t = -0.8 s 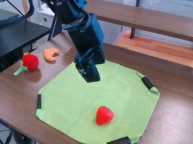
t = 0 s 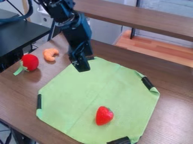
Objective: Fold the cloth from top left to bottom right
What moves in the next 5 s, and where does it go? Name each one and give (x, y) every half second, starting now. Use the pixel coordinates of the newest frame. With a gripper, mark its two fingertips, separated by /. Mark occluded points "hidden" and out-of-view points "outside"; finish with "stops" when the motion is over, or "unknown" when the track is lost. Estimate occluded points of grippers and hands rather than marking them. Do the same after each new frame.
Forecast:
green cloth with black taped corners: (98, 100) (98, 100) (98, 100) (98, 100) (98, 100) (98, 100) (98, 100) (98, 100) (98, 100) (99, 101) (100, 104)
black robot gripper: (84, 71)/(89, 55) (85, 61)/(86, 48) (86, 55)/(85, 44) (87, 55)/(86, 45) (87, 56)/(86, 47) (88, 60)/(87, 51) (90, 63)/(89, 54) (90, 62)/(89, 58) (93, 60)/(92, 58) (102, 63)/(104, 60) (108, 76)/(115, 72)

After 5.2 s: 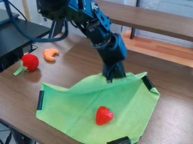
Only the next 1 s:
green cloth with black taped corners: (101, 106) (102, 110) (103, 113)
black robot gripper: (110, 82)/(119, 77) (110, 109)/(121, 101) (110, 124)/(124, 120)

